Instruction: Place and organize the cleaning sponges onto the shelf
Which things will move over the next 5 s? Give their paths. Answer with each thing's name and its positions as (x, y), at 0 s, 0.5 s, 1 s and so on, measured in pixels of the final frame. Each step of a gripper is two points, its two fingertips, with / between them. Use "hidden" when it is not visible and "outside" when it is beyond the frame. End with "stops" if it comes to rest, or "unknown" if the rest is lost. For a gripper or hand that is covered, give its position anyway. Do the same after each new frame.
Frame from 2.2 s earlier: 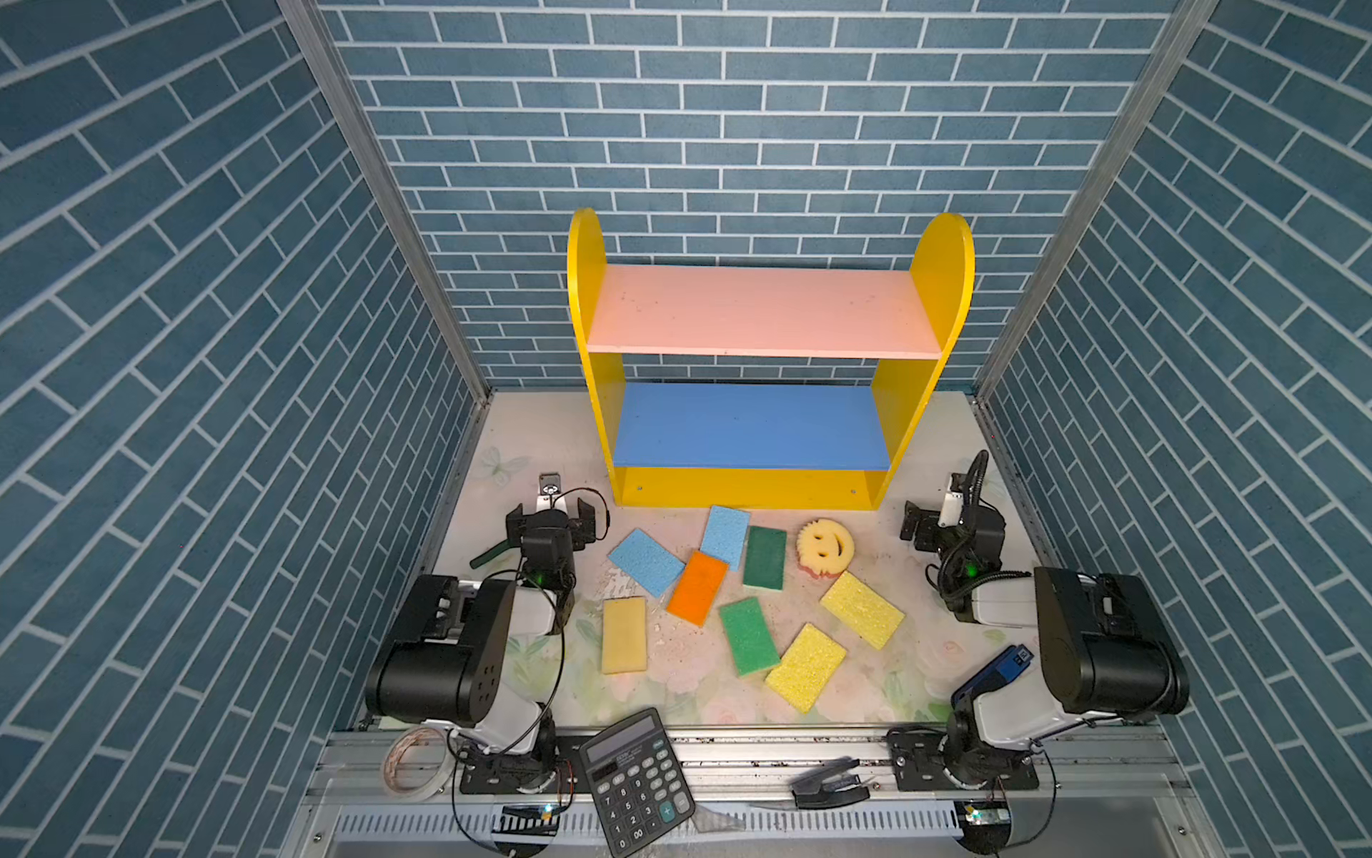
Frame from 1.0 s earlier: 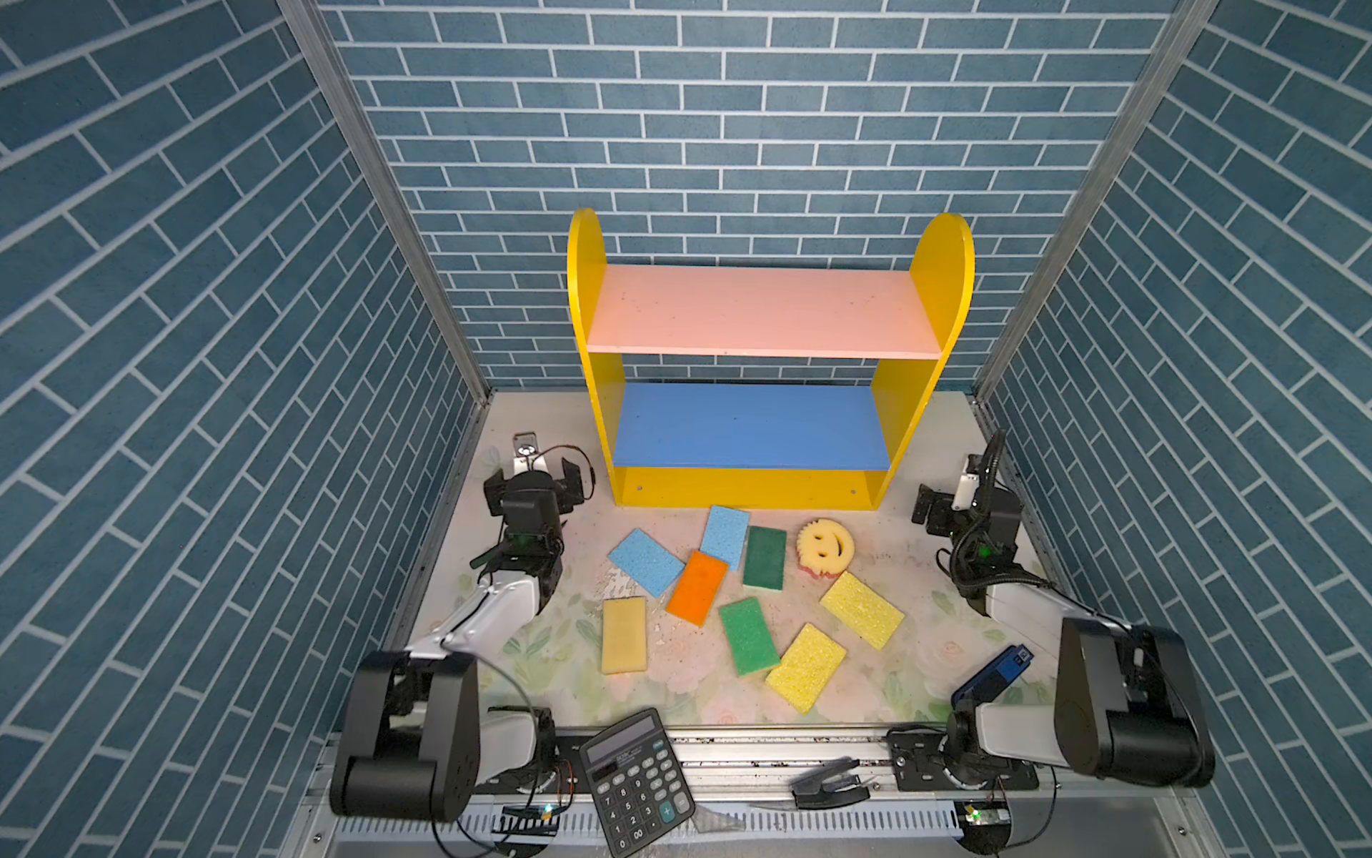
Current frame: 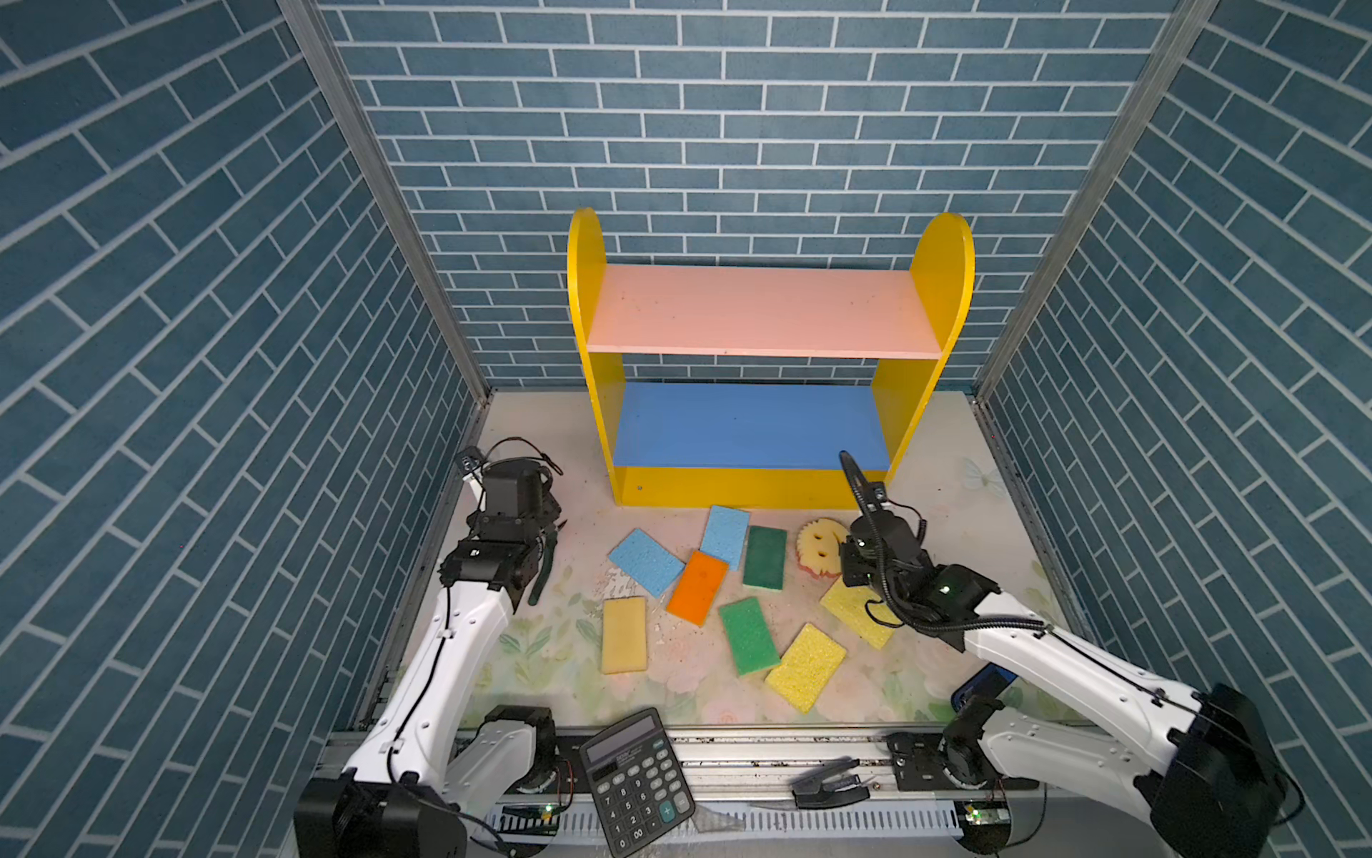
robot's left gripper: (495, 509)/(531, 486) (565, 524)/(603, 511) (573, 520)/(611, 508) (606, 514)/(645, 508) (628, 516)/(666, 513) (630, 515)/(668, 512) (644, 522)/(681, 520) (673, 539)/(701, 539) (696, 555)/(709, 556) (700, 571)/(708, 572) (693, 580)/(702, 580)
robot's right gripper: (851, 538)/(869, 536) (788, 568)/(797, 567) (779, 562)/(792, 564) (776, 560)/(794, 562) (771, 556)/(777, 557) (773, 550)/(774, 550) (797, 559)/(797, 559) (797, 548)/(812, 549) (800, 544)/(807, 544) (792, 540)/(800, 541) (746, 521)/(751, 521)

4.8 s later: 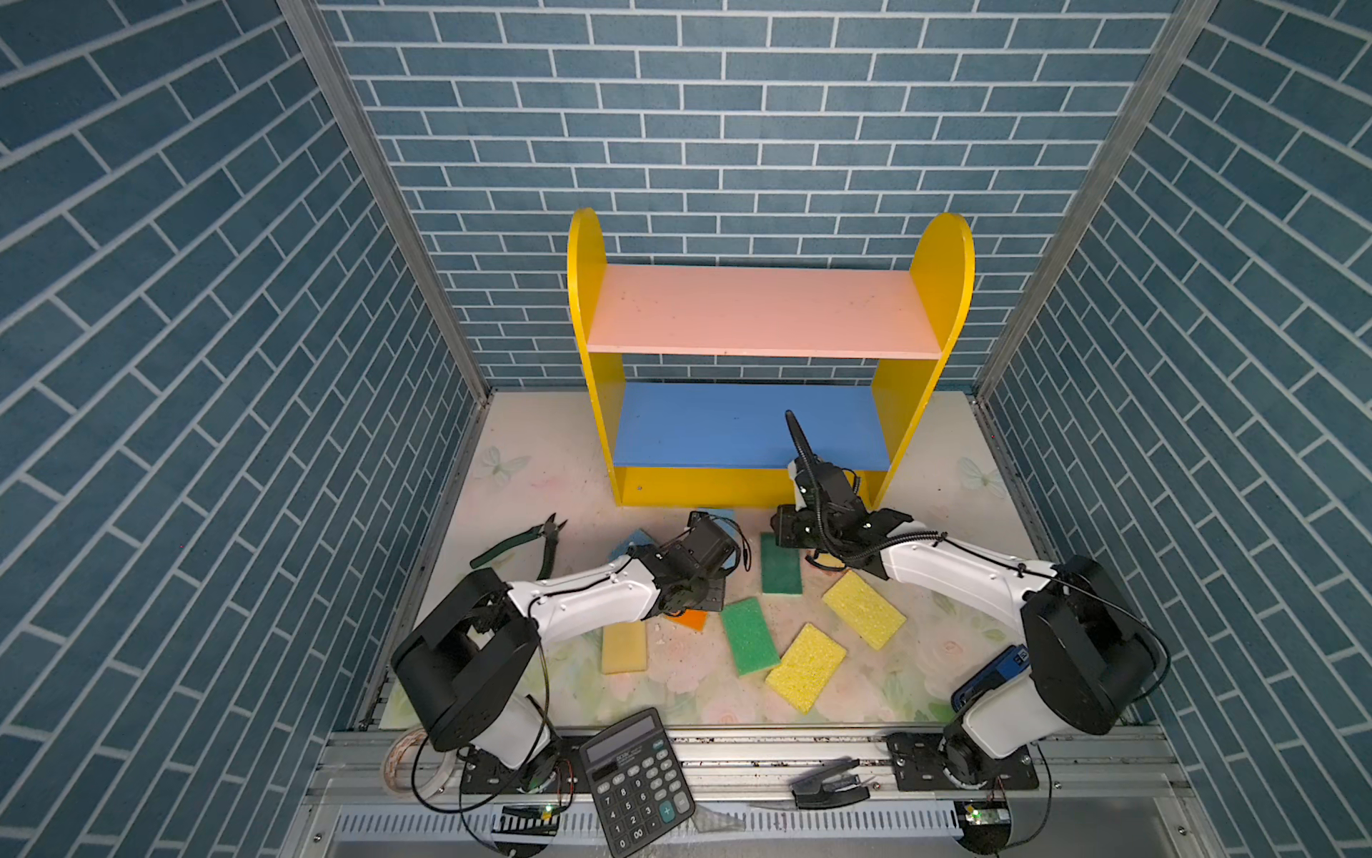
robot's left gripper: (702, 587)/(709, 588) (656, 555)/(674, 553) (613, 565)/(649, 556) (601, 566)/(639, 554) (605, 563)/(644, 551) (610, 560)/(649, 547) (641, 550)/(651, 547) (677, 555)/(697, 550) (693, 559)/(708, 556) stops
robot's right gripper: (772, 523)/(780, 523) (713, 542)/(715, 541) (698, 581)/(700, 580) (698, 591)/(698, 591) (707, 540)/(707, 540) (697, 576)/(698, 576) (713, 564)/(715, 564) (731, 545)/(742, 547) stops

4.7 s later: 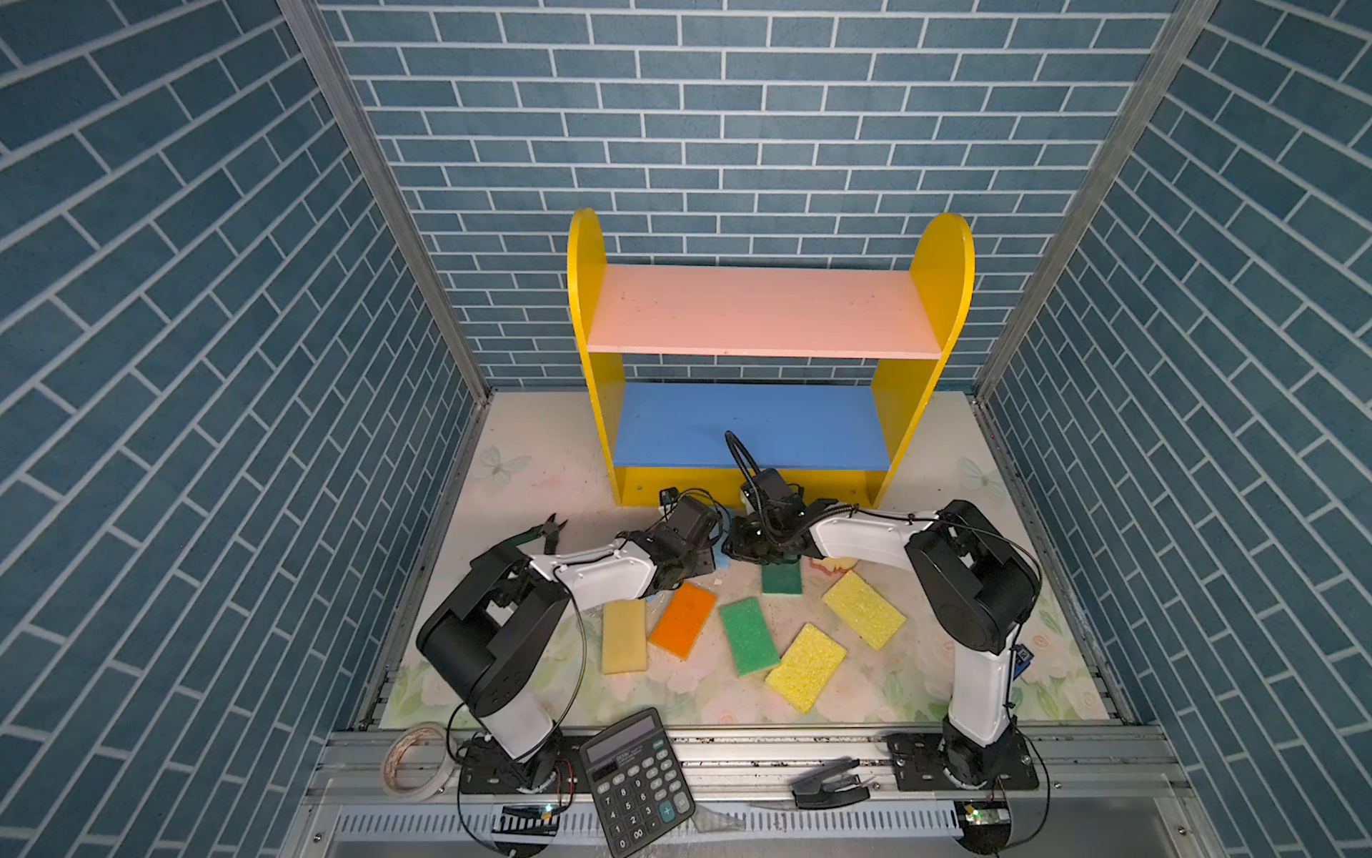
light blue sponge: (714, 538) (705, 535) (691, 523) (677, 505) (676, 503) (677, 498) (676, 495) (674, 495) (670, 491) stops
robot's left gripper: (683, 556)/(702, 552) (696, 554)/(696, 554) (673, 539)/(673, 539) (659, 526)/(660, 526) (657, 520)/(668, 515) (645, 527)/(662, 519) (599, 561)/(624, 547) (567, 593)/(595, 575) (573, 606)/(603, 589) (577, 600)/(607, 584) (635, 550)/(635, 549)
robot's right gripper: (722, 549)/(733, 552) (727, 551)/(738, 554) (742, 533)/(753, 535) (742, 533)/(753, 534) (746, 539)/(757, 541) (728, 550)/(729, 550) (697, 549)/(697, 549) (676, 528)/(676, 528) (665, 512)/(665, 512) (674, 513)/(674, 513) (718, 505)/(718, 505)

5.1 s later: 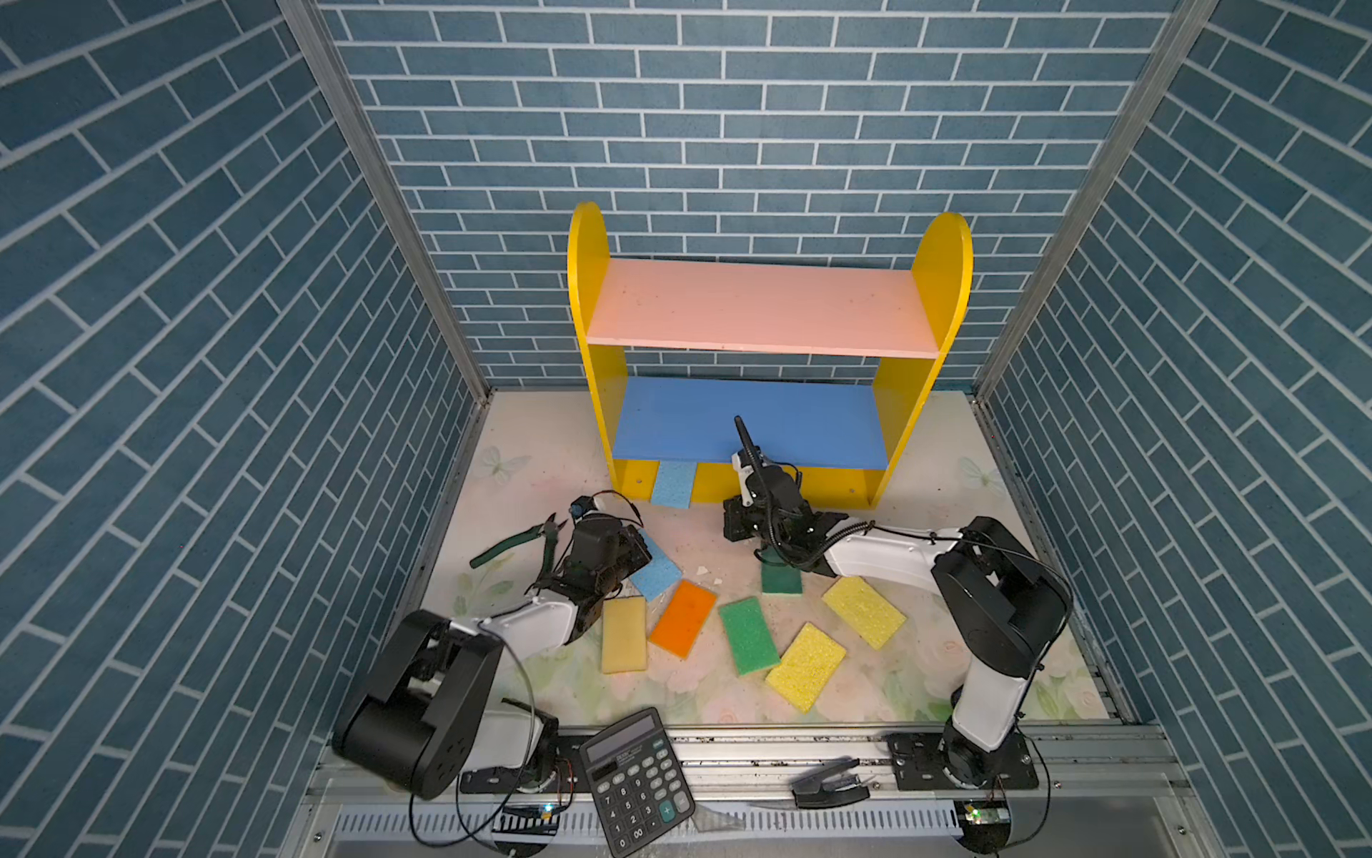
light blue sponge: (645, 564) (661, 548) (665, 543) (662, 541) (662, 541) (660, 541) (654, 545) (671, 534) (735, 496) (738, 483) (737, 480)
robot's left gripper: (640, 540)/(640, 539) (668, 507)/(668, 506) (658, 510)/(658, 510) (625, 551)/(632, 546) (628, 560)/(635, 553) (635, 556)/(642, 549) (636, 556)/(642, 549) (601, 531)/(611, 523) (608, 543)/(618, 536) stops
robot's right gripper: (724, 504)/(724, 504) (743, 499)/(743, 499) (747, 505)/(747, 505) (740, 515)/(740, 515) (685, 540)/(701, 533) (681, 546)/(697, 538) (679, 550)/(679, 550) (699, 538)/(699, 537) (763, 508)/(763, 508) (756, 488)/(757, 488) (749, 481)/(761, 485)

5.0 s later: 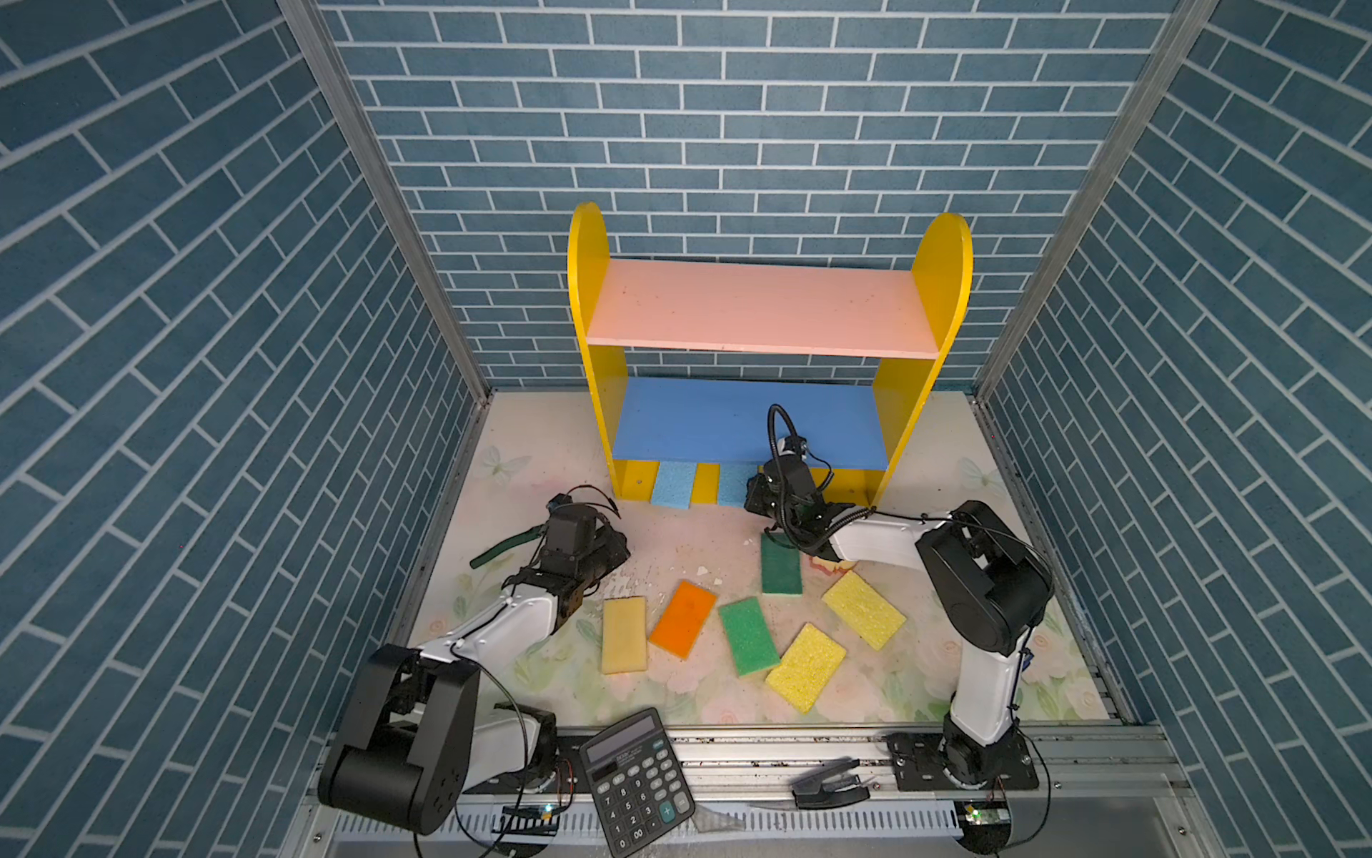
robot's left gripper: (614, 545)/(625, 537) (651, 540)/(651, 540) (663, 522)/(663, 522) (671, 500)/(671, 500) (673, 494)/(673, 494) (682, 490)/(683, 490) (685, 497)/(685, 496) (670, 494)/(670, 494) (601, 537)/(607, 534) (600, 555)/(606, 552) (600, 562)/(607, 559)
robot's right gripper: (749, 482)/(761, 485) (774, 505)/(786, 509) (787, 506)/(799, 509) (789, 512)/(801, 514) (790, 516)/(802, 519) (791, 521)/(803, 524) (790, 522)/(801, 524) (761, 515)/(761, 515) (745, 533)/(746, 533) (737, 518)/(737, 518) (729, 508)/(729, 508)

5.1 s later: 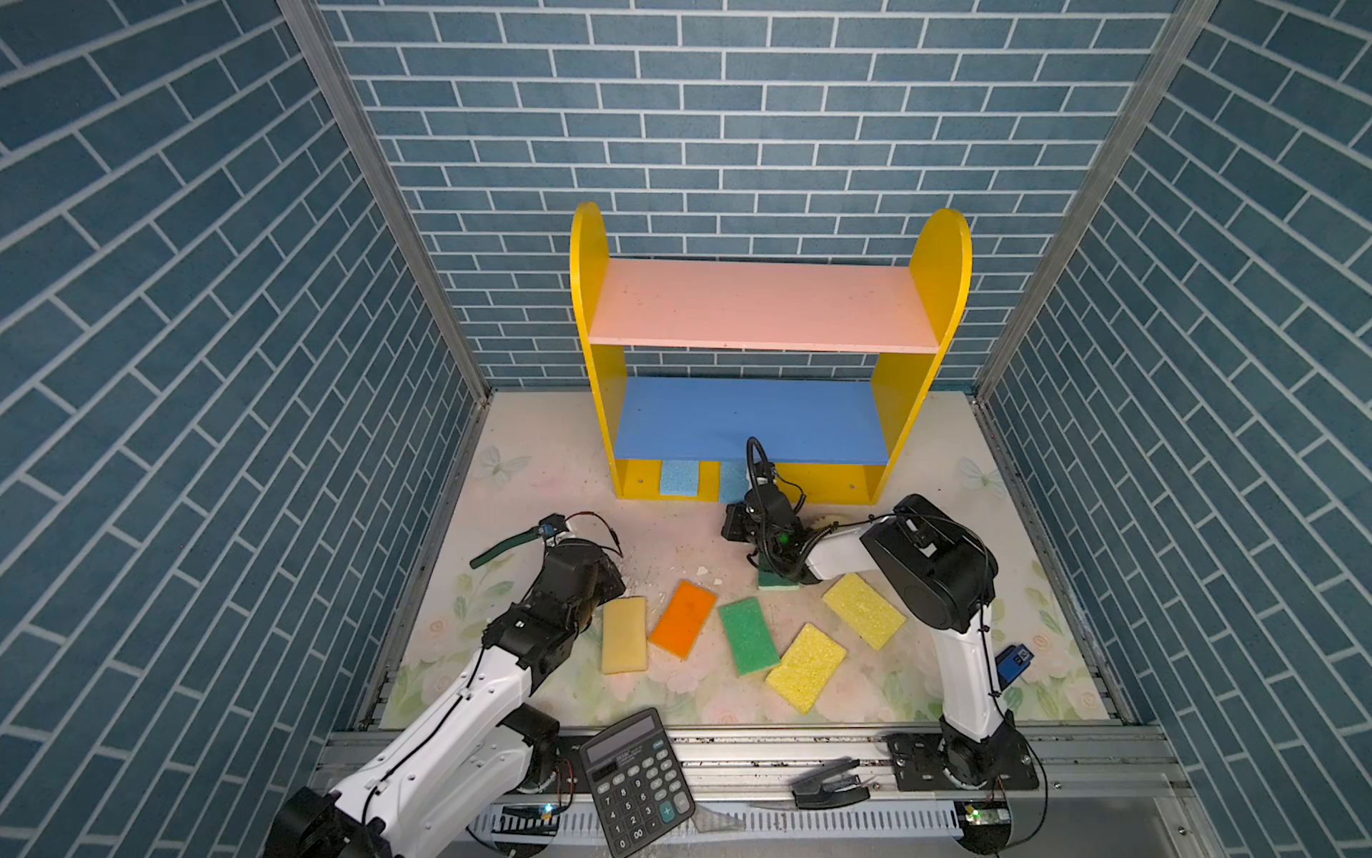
robot's left gripper: (602, 563)/(608, 560) (641, 559)/(643, 558) (723, 519)/(723, 519) (745, 514)/(745, 514) (743, 513)/(743, 513) (747, 503)/(747, 502) (749, 498)/(750, 497) (747, 498)/(748, 498) (739, 501)/(740, 500) stops
robot's right gripper: (729, 508)/(729, 508) (759, 512)/(759, 512) (805, 519)/(805, 519) (847, 531)/(848, 531) (859, 535)/(859, 535) (860, 538)/(860, 538) (862, 540)/(862, 540) stops

